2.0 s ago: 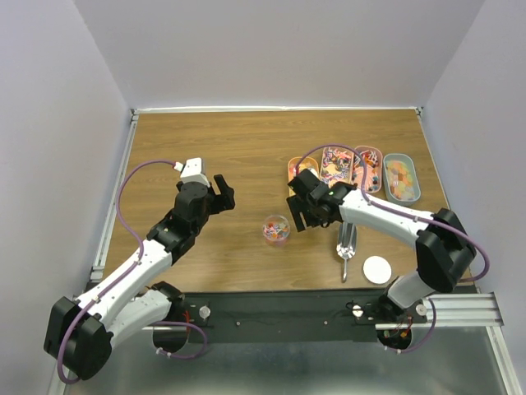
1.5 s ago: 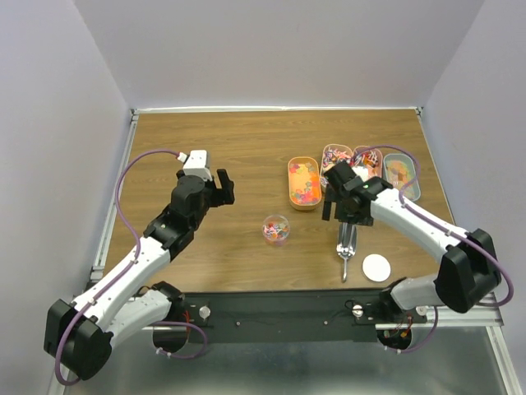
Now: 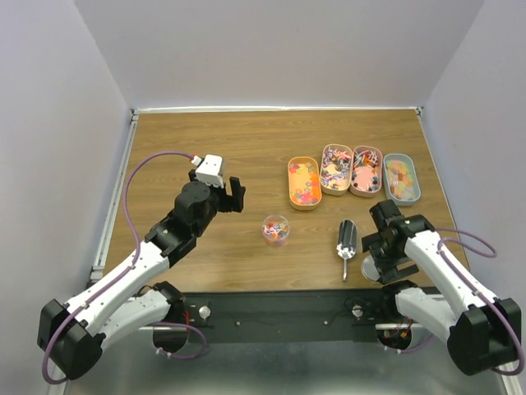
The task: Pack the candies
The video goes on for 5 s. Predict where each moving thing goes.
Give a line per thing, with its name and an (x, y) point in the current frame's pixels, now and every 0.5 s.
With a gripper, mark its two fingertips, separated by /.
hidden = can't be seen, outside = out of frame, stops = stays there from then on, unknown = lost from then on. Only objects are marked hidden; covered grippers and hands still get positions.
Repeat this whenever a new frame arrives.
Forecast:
round silver lid: (376, 268) (376, 268) (376, 268) (376, 266) (376, 262) hidden (372, 234) (372, 234) (372, 234) (373, 232) (377, 221)
robot's right gripper: (367, 253)/(379, 279) (367, 254)/(376, 280) (367, 254)/(372, 281) (369, 255)/(371, 280) (367, 243)/(372, 265) (354, 225)/(368, 247) (363, 224)/(376, 247) (368, 223)/(381, 246) (368, 223)/(382, 245) (369, 224)/(382, 244) (374, 213)/(389, 232)

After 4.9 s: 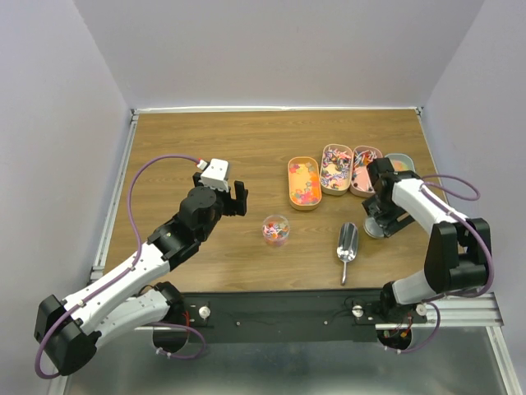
round silver lid: (376, 226) (381, 200) (337, 191) (305, 203) (275, 217) (276, 223) (277, 226) (278, 229) stops
robot's left gripper: (222, 184)/(247, 190) (222, 185)/(246, 190) (209, 183)/(234, 185) (188, 184)/(212, 180) (187, 185)/(210, 181) (189, 185)/(212, 182) (189, 185)/(211, 182) (189, 186)/(212, 182) (190, 186)/(212, 182) (190, 186)/(213, 182) (194, 184)/(216, 182)
robot's right gripper: (373, 216)/(387, 236) (374, 191)/(393, 209) (327, 183)/(351, 192) (274, 200)/(300, 201) (261, 217)/(286, 214) (263, 224)/(288, 221) (264, 226)/(289, 223) (265, 228)/(291, 225) (266, 230)/(292, 228) (267, 230)/(295, 229) (268, 224)/(296, 224)

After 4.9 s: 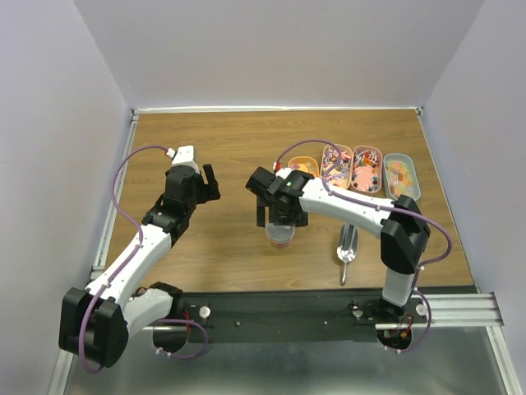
robot's left gripper: (193, 185)/(216, 182) (221, 203)/(242, 202) (257, 259)/(279, 264) (260, 260)/(283, 260) (258, 253)/(282, 258) (256, 246)/(279, 253) (263, 241)/(287, 251) (261, 237)/(284, 248) (264, 234)/(287, 246) stops
robot's right gripper: (266, 225)/(295, 225) (288, 207)/(317, 210) (310, 207)/(338, 212) (305, 212)/(332, 215) (304, 213)/(330, 216) (302, 217)/(328, 220) (296, 221)/(321, 223) (290, 220)/(313, 221) (287, 218)/(305, 219) (287, 217)/(297, 217) (287, 217)/(293, 218)

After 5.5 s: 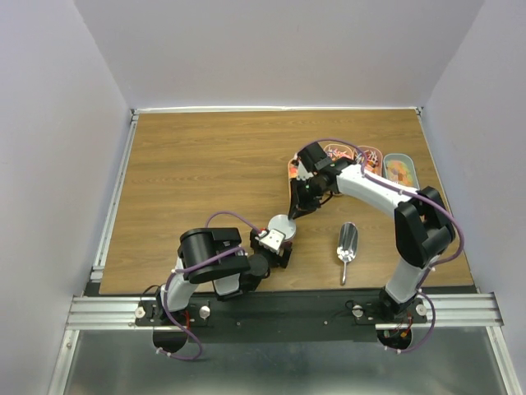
robot's right gripper: (289, 218)/(292, 218) (295, 226)/(298, 226) (291, 216)/(298, 217) (288, 215)/(292, 215) (292, 218)/(293, 218) (294, 231)/(296, 231) (287, 212)/(296, 211) (289, 215)/(293, 215) (297, 227)/(298, 227) (296, 219)/(302, 219) (287, 212)/(293, 212)

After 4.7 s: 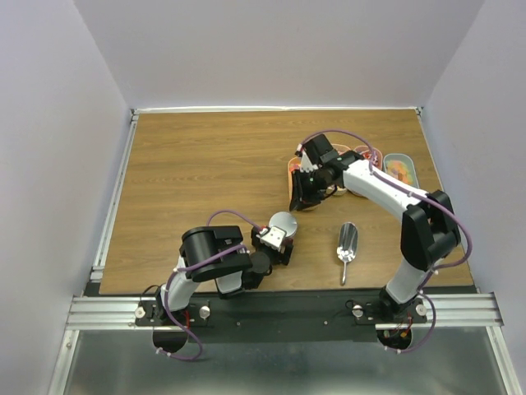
robot's right gripper: (290, 209)/(297, 209) (288, 214)/(291, 214) (293, 217)/(293, 217) (294, 230)/(294, 230) (291, 206)/(297, 206) (288, 209)/(291, 209) (292, 215)/(293, 215) (294, 222)/(294, 222) (290, 213)/(296, 213) (285, 208)/(289, 208) (289, 210)/(290, 210)

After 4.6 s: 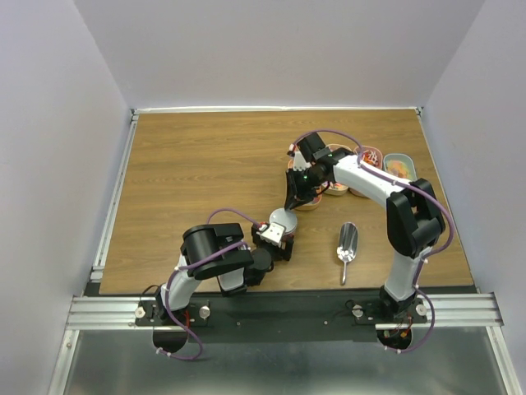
robot's left gripper: (271, 226)/(292, 235) (271, 226)/(292, 235) (271, 226)/(292, 235) (272, 226)/(292, 235) (268, 226)/(291, 237) (281, 233)/(304, 246) (272, 223)/(299, 230) (241, 180)/(268, 181) (271, 196)/(296, 206) (275, 209)/(298, 222) (274, 212)/(297, 226)
robot's right gripper: (285, 208)/(289, 208) (291, 212)/(291, 212) (295, 219)/(296, 219) (296, 223)/(297, 224) (287, 210)/(309, 212) (305, 196)/(330, 199) (333, 185)/(362, 190) (374, 173)/(407, 183) stops

